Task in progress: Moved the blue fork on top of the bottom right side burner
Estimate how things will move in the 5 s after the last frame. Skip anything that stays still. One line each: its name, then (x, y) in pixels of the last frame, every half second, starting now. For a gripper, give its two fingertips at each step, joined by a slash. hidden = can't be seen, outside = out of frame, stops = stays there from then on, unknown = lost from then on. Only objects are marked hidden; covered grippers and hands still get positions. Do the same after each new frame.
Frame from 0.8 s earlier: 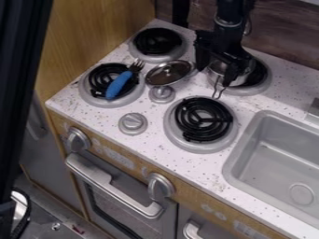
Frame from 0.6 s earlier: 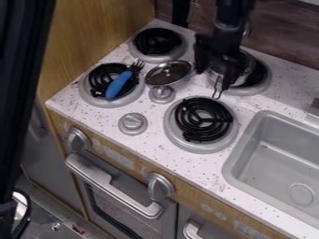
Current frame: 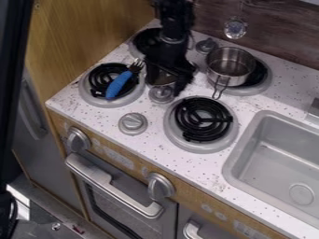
blue-handled fork: (124, 80) (124, 80) (123, 80) (124, 81) (127, 82) (129, 82) (128, 82) (128, 82) (128, 82) (127, 82) (137, 75)
black robot gripper: (151, 84)/(176, 96) (114, 69)/(140, 81) (107, 76)/(132, 87) (112, 81)/(132, 91) (132, 72)/(144, 79) (146, 64)/(154, 68) (130, 69)/(146, 78) (114, 77)/(137, 89) (115, 82)/(133, 91) (119, 85)/(131, 92) (127, 76)/(141, 84)

